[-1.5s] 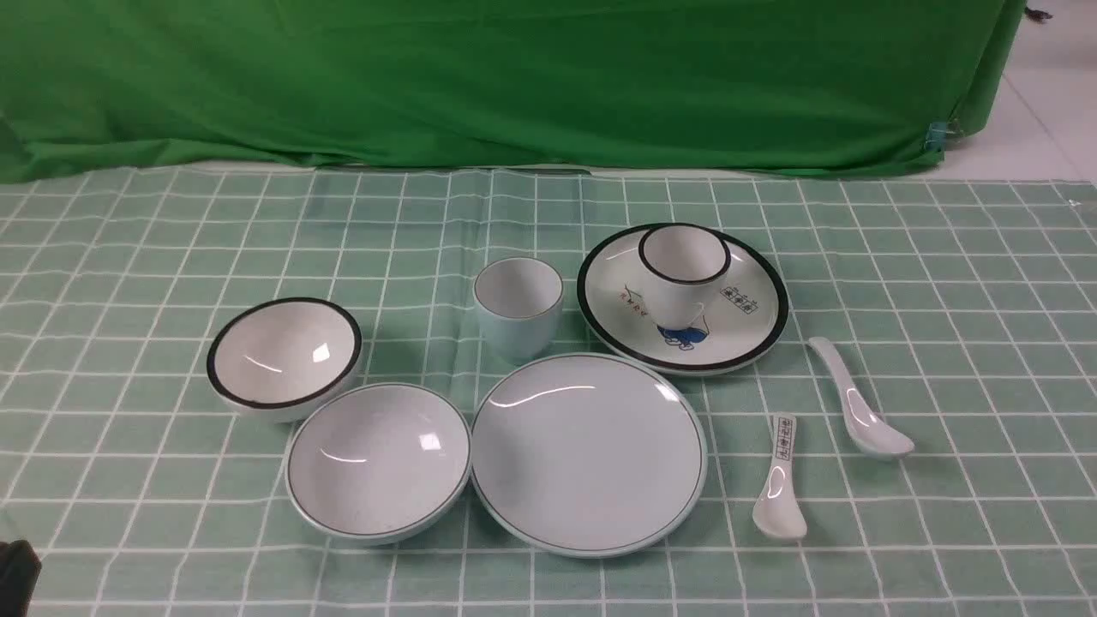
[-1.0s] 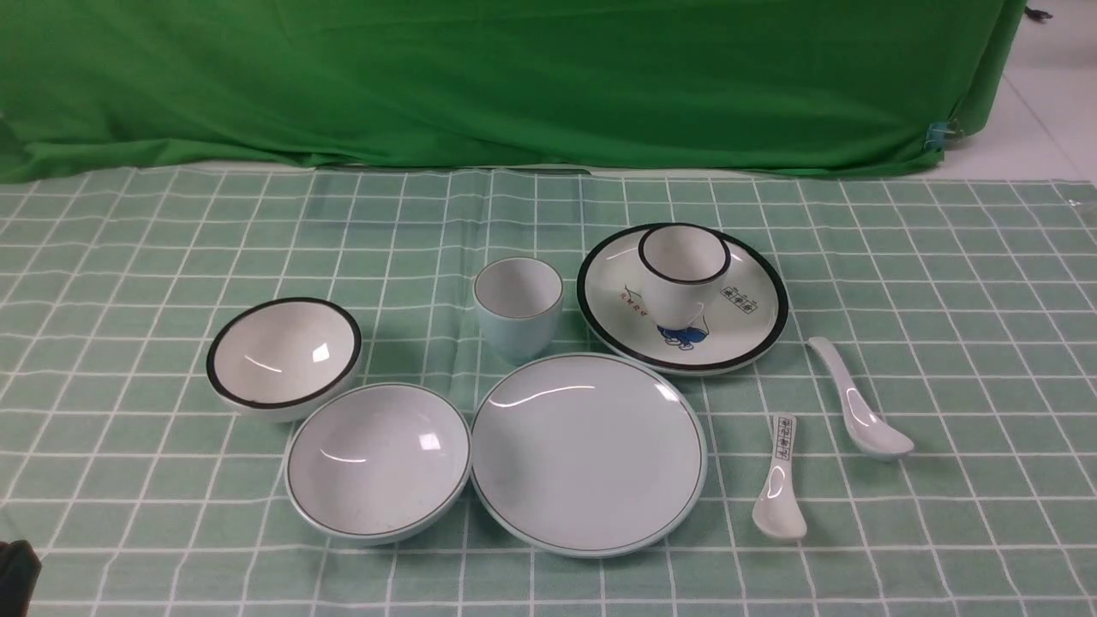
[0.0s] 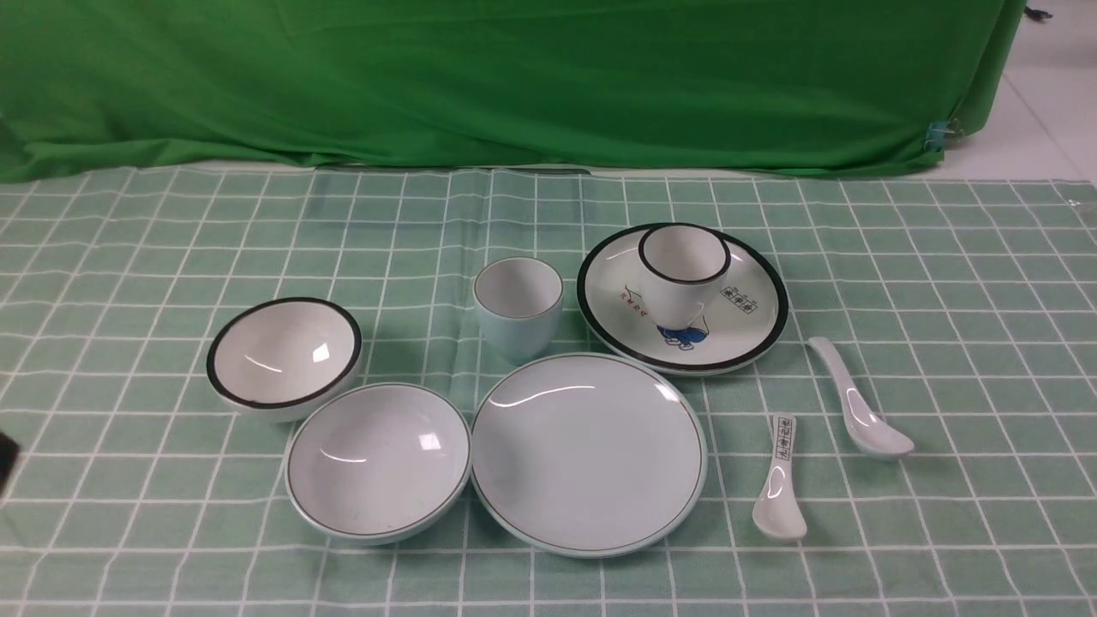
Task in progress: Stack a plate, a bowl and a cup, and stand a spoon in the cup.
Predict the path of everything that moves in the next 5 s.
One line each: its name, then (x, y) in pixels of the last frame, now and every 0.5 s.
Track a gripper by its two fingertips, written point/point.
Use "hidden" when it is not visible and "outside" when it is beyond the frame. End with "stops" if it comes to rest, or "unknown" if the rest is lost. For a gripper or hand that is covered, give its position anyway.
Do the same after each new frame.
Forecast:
pale blue bowl: (377, 463) (377, 463) (377, 463) (377, 463) (377, 463) (414, 431) (515, 404) (575, 424) (585, 418) (588, 427) (590, 430)
robot's left gripper: outside (371, 452)/(373, 453) (428, 482)/(430, 485) (387, 496)/(403, 526) (387, 511)/(404, 566) (405, 527)/(407, 532) (575, 469)/(576, 472) (610, 499)/(611, 502) (615, 477)/(617, 487) (598, 468)/(611, 516) (542, 353)/(558, 383)
robot's right gripper: outside outside outside outside (1000, 602)/(1011, 589) (998, 596)/(1008, 583) (994, 590)/(1004, 577) (994, 590)/(1004, 576) (994, 590)/(1004, 577) (994, 594)/(1006, 579) (988, 593)/(1021, 560)

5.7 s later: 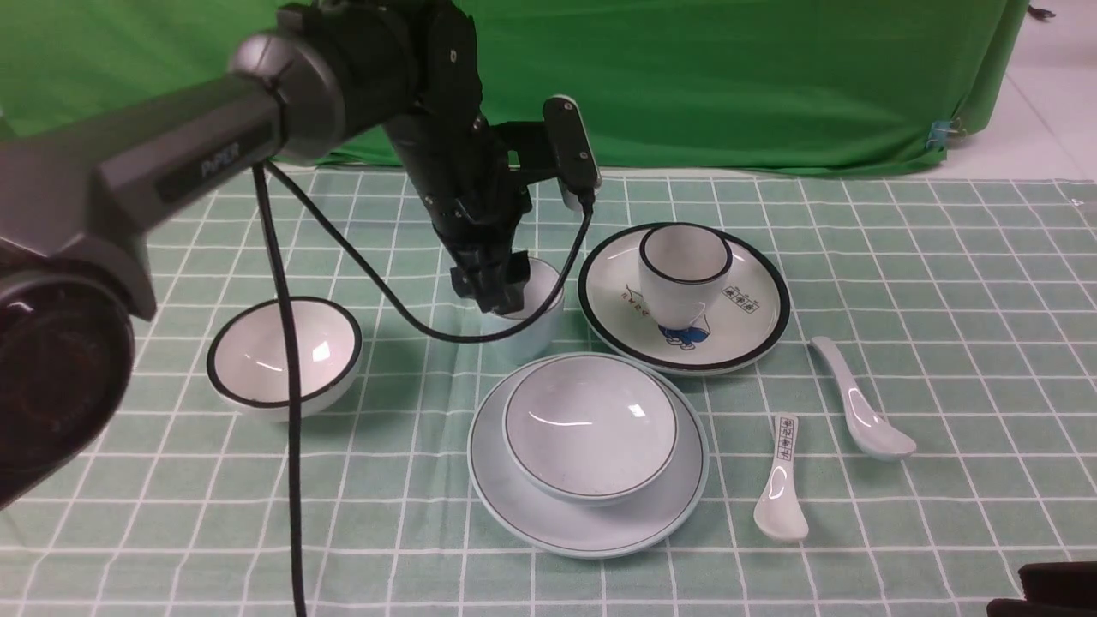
pale blue cup: (518, 307) (518, 307) (518, 306) (521, 295) (542, 278) (592, 377) (595, 384) (594, 396) stops
robot's left gripper: (499, 254)/(508, 302) (513, 252)/(518, 296) (529, 276)/(527, 320) (523, 327)/(523, 339) (560, 290)/(561, 294) (595, 418)/(595, 421) (607, 414)/(607, 418) (603, 428)/(603, 433) (597, 386)/(605, 441) (516, 273)/(519, 278) (343, 398)/(344, 400)
robot's right gripper: outside/(1034, 588) outside/(1035, 590) (999, 615)/(1031, 581) (998, 613)/(1031, 579) (998, 612)/(1030, 578) (998, 609)/(1030, 574) (996, 604)/(1028, 569) (999, 615)/(1031, 582) (959, 613)/(1020, 574) (940, 430)/(1008, 410) (825, 374)/(872, 359)

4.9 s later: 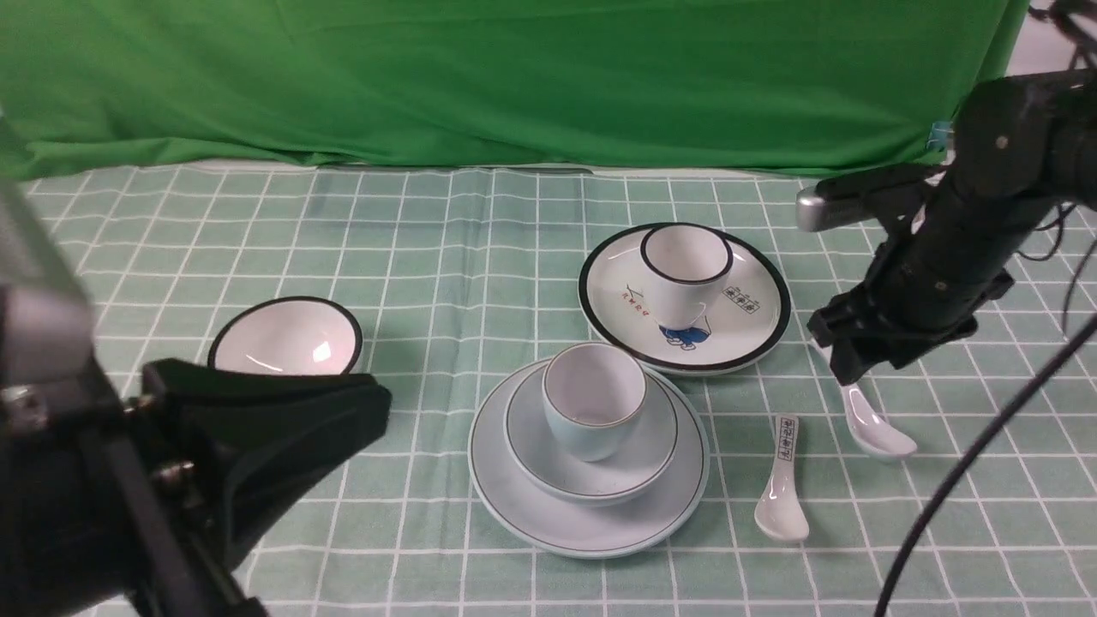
plain pale ceramic spoon: (862, 405) (872, 407) (858, 402) (747, 366) (638, 336) (617, 334) (596, 333) (593, 345) (578, 359) stops
robot's left gripper: (379, 407)/(380, 408) (313, 394)/(315, 396) (324, 432)/(325, 434) (321, 440)/(323, 442) (324, 470)/(326, 472) (320, 468)/(322, 470) (320, 468)/(321, 470) (320, 475)/(322, 477) (321, 481)/(322, 483) (257, 464)/(259, 466) (276, 528)/(277, 530)
robot's right gripper: (840, 376)/(889, 360) (807, 375)/(846, 364) (818, 374)/(835, 370) (717, 308)/(739, 298) (576, 275)/(597, 256) (573, 223)/(594, 205) (577, 280)/(594, 268) (571, 283)/(590, 270) (565, 288)/(594, 265) (778, 311)/(790, 303) (869, 426)/(878, 421)

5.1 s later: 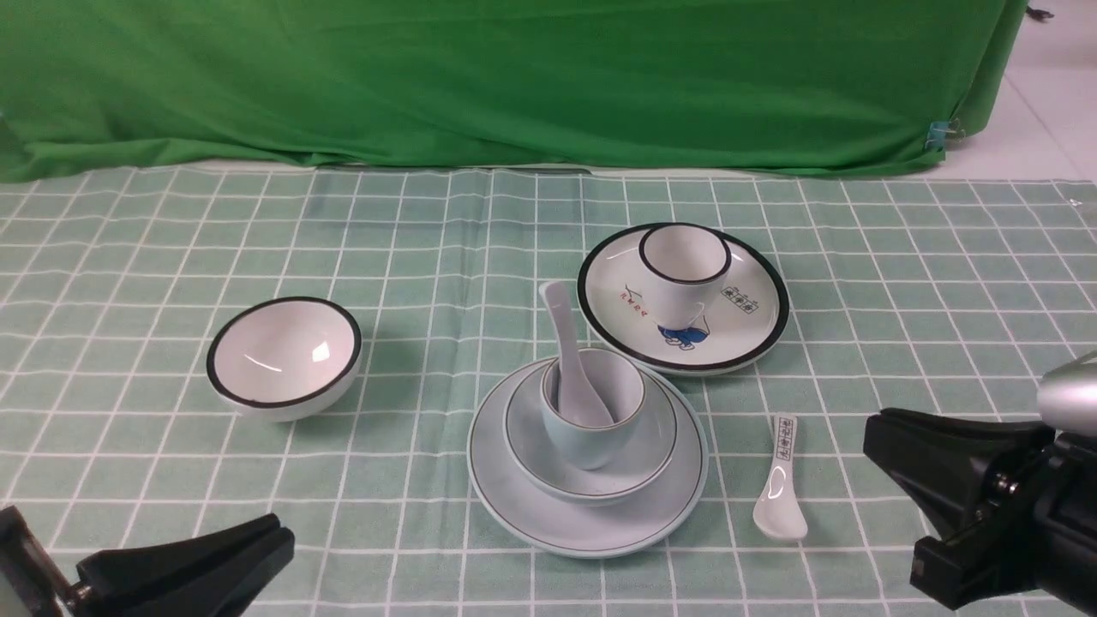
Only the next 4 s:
robot's left gripper: (279, 538)/(280, 540) (281, 543)/(282, 545) (281, 545)/(283, 547) (282, 546)/(283, 548) (282, 546)/(283, 548) (282, 546)/(283, 548) (119, 486)/(121, 487) (30, 564)/(32, 564) (30, 564)/(32, 564)
robot's right gripper: (873, 431)/(883, 425) outside outside outside outside outside outside stops

